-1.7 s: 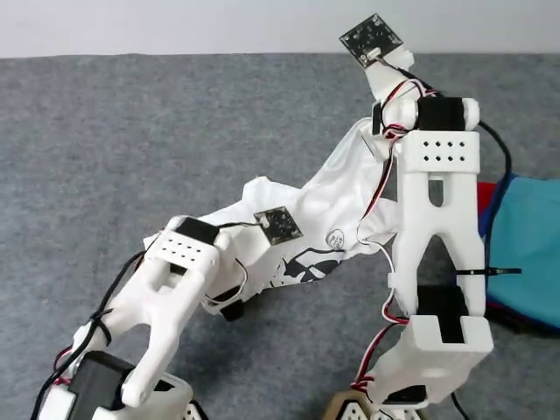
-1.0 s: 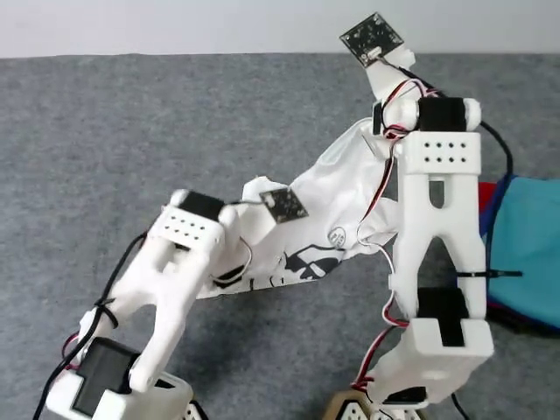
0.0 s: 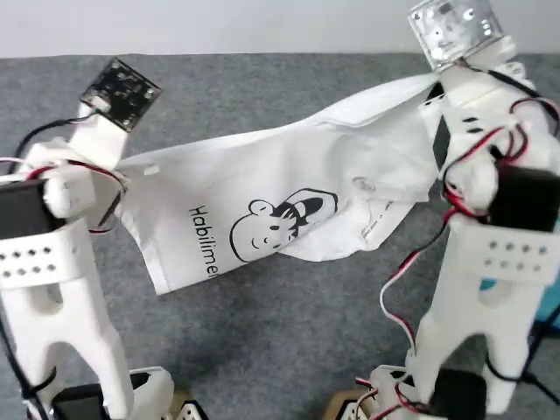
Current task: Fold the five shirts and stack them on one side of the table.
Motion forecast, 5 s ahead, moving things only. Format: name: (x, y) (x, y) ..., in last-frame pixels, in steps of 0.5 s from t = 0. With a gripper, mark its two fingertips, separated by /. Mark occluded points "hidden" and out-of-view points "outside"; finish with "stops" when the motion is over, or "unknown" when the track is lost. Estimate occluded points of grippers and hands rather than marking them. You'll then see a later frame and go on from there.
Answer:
white printed T-shirt: (288, 186) (315, 207) (326, 215) (326, 215) (326, 215) (326, 215) (326, 215) (318, 209) (312, 181) (322, 144) (315, 151)
left gripper: (107, 175)/(112, 180) (98, 174)/(104, 180) (152, 186)/(163, 197) (248, 207)/(267, 227) (276, 211)/(296, 232) (277, 204)/(293, 222) (269, 194)/(278, 205) (243, 171)/(248, 176) (164, 123)/(170, 129) (84, 94)/(90, 103) (72, 96)/(77, 110)
right gripper: (440, 84)/(432, 91) (443, 91)/(434, 100) (441, 95)/(433, 106) (437, 98)/(429, 109) (437, 99)/(428, 109) (437, 99)/(428, 109) (437, 99)/(428, 109) (437, 100)/(429, 110) (462, 70)/(451, 82) (513, 7)/(496, 20) (527, 4)/(508, 11)

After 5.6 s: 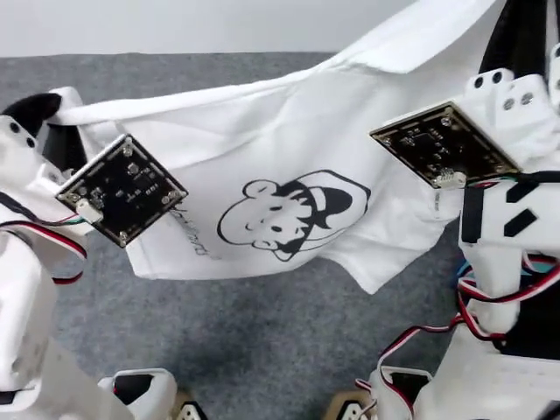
white printed T-shirt: (306, 158) (331, 179) (326, 198) (299, 217) (284, 215) (280, 205) (281, 216) (284, 234) (284, 243) (284, 252) (284, 254)
left gripper: (58, 99)/(60, 118) (19, 132)/(20, 154) (39, 141)/(42, 160) (98, 133)/(105, 148) (126, 111)/(133, 120) (132, 103)/(138, 112) (138, 143)/(144, 150) (143, 195)/(148, 201) (145, 221)/(150, 226) (146, 248)/(151, 252) (144, 253)/(151, 258)
right gripper: (544, 0)/(523, 0) (555, 50)/(545, 64) (518, 66)/(512, 83) (451, 58)/(442, 73) (413, 48)/(404, 62) (401, 47)/(392, 62) (390, 84)/(383, 96) (385, 146)/(379, 154) (384, 208)/(378, 215) (383, 270)/(377, 276) (381, 298)/(374, 304)

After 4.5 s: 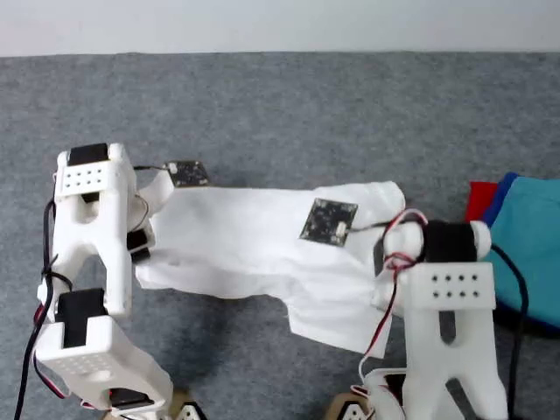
left gripper: (146, 248)/(151, 252) (144, 253)/(151, 258) (135, 260)/(151, 279) (115, 235)/(132, 252) (127, 226)/(140, 239) (147, 221)/(156, 229) (144, 199)/(152, 207) (183, 215)/(190, 222) (282, 243)/(286, 253) (345, 314)/(347, 330) (349, 327)/(353, 351)
right gripper: (383, 270)/(377, 276) (381, 298)/(374, 304) (393, 297)/(370, 325) (391, 261)/(375, 282) (387, 229)/(375, 243) (384, 197)/(372, 205) (377, 179)/(366, 185) (377, 159)/(367, 166) (483, 159)/(473, 164) outside outside

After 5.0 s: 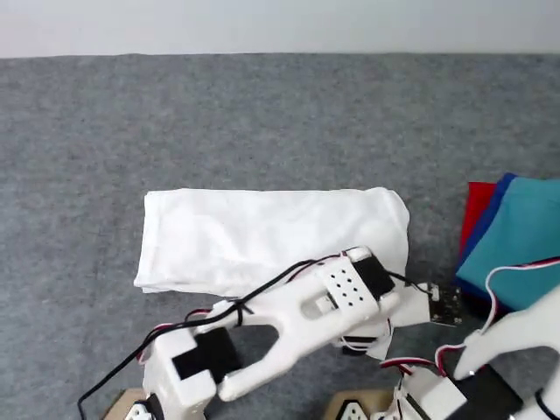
white printed T-shirt: (284, 255) (283, 254) (278, 246) (275, 241) stops
left gripper: (349, 327)/(353, 351) (357, 332)/(358, 339) (362, 287)/(363, 294) (350, 248)/(354, 257) (327, 218)/(335, 230) (347, 236)/(352, 253) (311, 243)/(318, 258) (303, 224)/(310, 238) (267, 197)/(277, 208) (222, 195)/(239, 206) (188, 212)/(214, 224)

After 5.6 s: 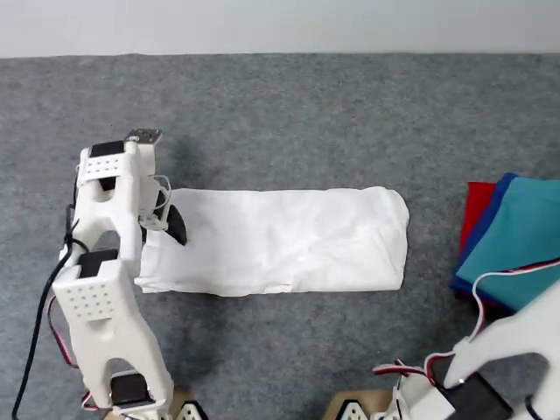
white printed T-shirt: (274, 241) (260, 239) (215, 238) (228, 238) (253, 237) (271, 236) (278, 235) stops
left gripper: (147, 232)/(185, 245) (151, 236)/(159, 239) (109, 232)/(116, 235) (155, 223)/(163, 227) (223, 221)/(230, 225) (276, 213)/(283, 216) (288, 205)/(295, 209) (274, 199)/(281, 203) (260, 192)/(268, 197) (245, 214)/(252, 219) (228, 254)/(235, 259)
right gripper: outside outside outside outside outside outside outside outside (539, 234)/(528, 237) (500, 227)/(490, 230) (436, 216)/(426, 219)

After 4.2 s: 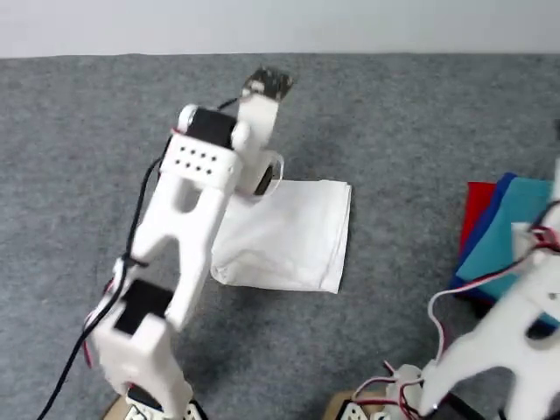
left gripper: (255, 190)/(263, 195) (238, 230)/(246, 235) (217, 269)/(225, 275) (143, 248)/(153, 254) (53, 247)/(64, 252) (18, 261)/(28, 266) (15, 260)/(24, 265) (15, 260)/(24, 265) (14, 261)/(24, 266) (6, 254)/(16, 258) (14, 271)/(24, 275)
right gripper: (539, 234)/(528, 237) (474, 223)/(464, 226) (422, 213)/(413, 217) (379, 218)/(370, 223) (289, 240)/(281, 246) (246, 254)/(239, 260) (245, 259)/(238, 265) (251, 270)/(244, 276) (254, 266)/(247, 272) (278, 245)/(271, 251) (262, 222)/(255, 228)

